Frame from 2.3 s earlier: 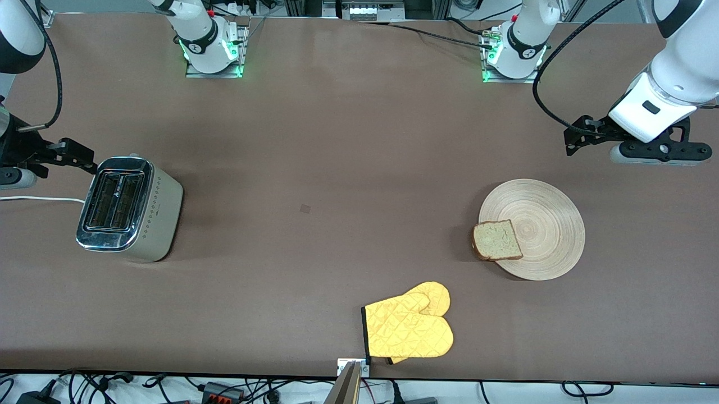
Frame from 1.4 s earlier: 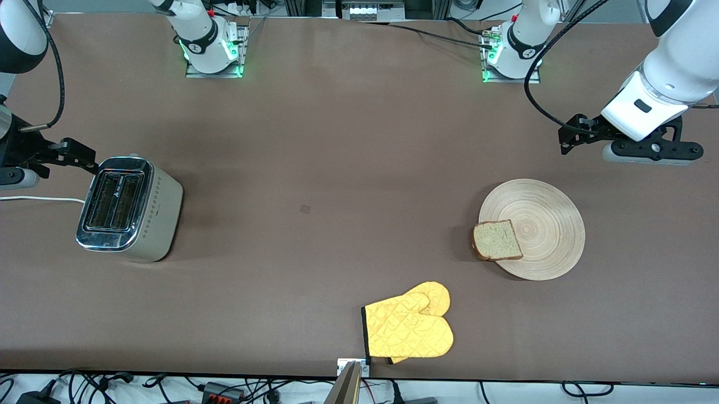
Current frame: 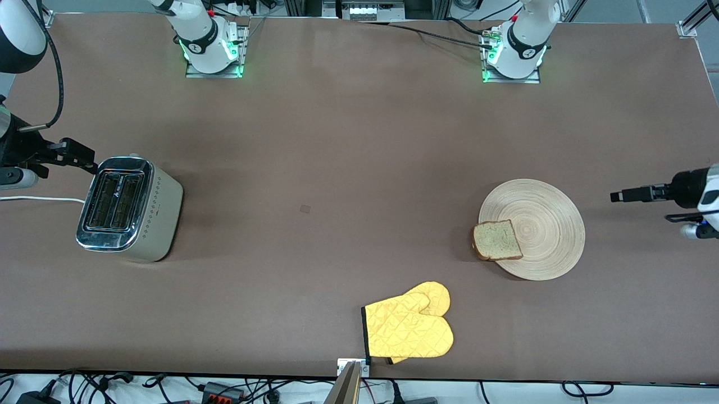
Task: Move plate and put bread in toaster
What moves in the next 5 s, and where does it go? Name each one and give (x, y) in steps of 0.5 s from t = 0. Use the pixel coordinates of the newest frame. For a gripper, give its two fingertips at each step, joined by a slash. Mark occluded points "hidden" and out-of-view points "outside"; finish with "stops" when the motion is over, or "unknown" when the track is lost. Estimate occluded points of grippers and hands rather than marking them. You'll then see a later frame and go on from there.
round wooden plate: (531, 229) (531, 229) (531, 229) (531, 229) (531, 229) (528, 229) (501, 225) (450, 221) (397, 219) (356, 207) (337, 199)
slice of bread: (497, 240) (497, 240) (497, 240) (497, 240) (498, 240) (490, 239) (460, 230) (408, 223) (356, 221) (316, 209) (299, 200)
robot's left gripper: (611, 197)/(639, 195) (604, 214)/(614, 217) (584, 224)/(588, 225) (570, 223)/(572, 224) (565, 222)/(565, 223) (568, 225)/(568, 226) (544, 226)/(544, 227) (487, 227)/(488, 228) (431, 225)/(432, 226) (383, 207)/(384, 209) (368, 203)/(370, 205)
robot's right gripper: (49, 174)/(94, 170) (49, 174)/(94, 170) (50, 174)/(94, 170) (50, 174)/(94, 170) (50, 174)/(94, 170) (51, 174)/(96, 170) (53, 173)/(97, 169) (54, 172)/(98, 168) (62, 171)/(105, 167) (66, 171)/(108, 166) (70, 172)/(111, 168)

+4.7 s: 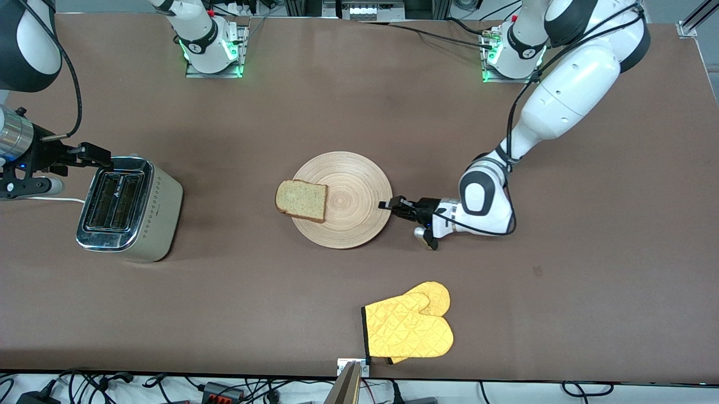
slice of bread: (301, 200) (297, 201) (297, 201) (297, 201) (297, 201) (297, 201) (297, 201) (297, 201) (296, 202) (287, 207) (264, 215)
robot's left gripper: (375, 205)/(376, 206) (368, 203)/(371, 206) (402, 207)/(409, 218) (478, 198)/(486, 215) (522, 201)/(539, 219) (558, 192)/(590, 214) (603, 174)/(652, 196) (601, 156)/(653, 164) (594, 135)/(645, 136) stops
robot's right gripper: (68, 172)/(110, 167) (72, 173)/(113, 169) (115, 179)/(148, 173) (186, 198)/(214, 193) (229, 194)/(251, 190) (248, 196)/(267, 191) (261, 201)/(278, 198) (272, 203)/(283, 201) (277, 203)/(281, 203) (272, 212)/(274, 211) (253, 221)/(255, 220)

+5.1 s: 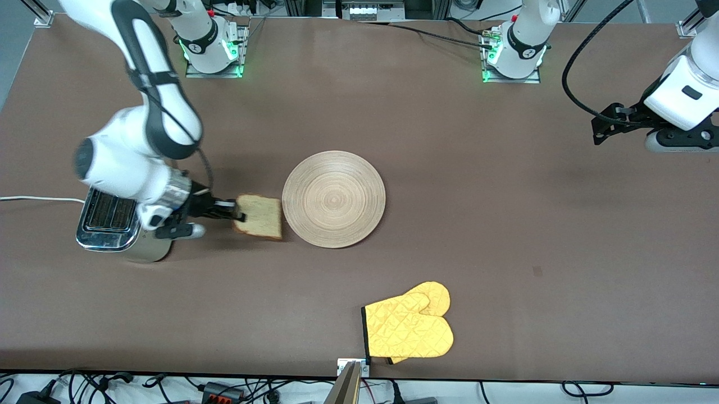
slice of bread: (257, 217) (160, 187) (94, 179) (100, 195) (109, 207) (115, 207) (120, 204) stops
robot's right gripper: (239, 218)/(242, 218) (139, 191)/(143, 190) (73, 183)/(78, 183) (88, 202)/(93, 202) (94, 220)/(99, 220) (106, 220)/(110, 220) (98, 220)/(125, 214) (79, 214)/(119, 204) (86, 211)/(126, 198) (74, 211)/(115, 199) (74, 187)/(114, 191)

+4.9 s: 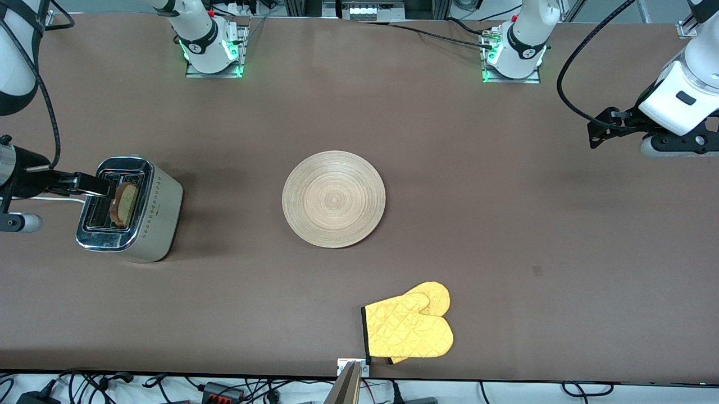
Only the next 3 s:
robot's right gripper: (72, 191)/(112, 193) (80, 173)/(119, 177) (75, 170)/(118, 168) (71, 175)/(114, 173) (68, 176)/(111, 174) (63, 177)/(105, 174) (62, 176)/(104, 174)

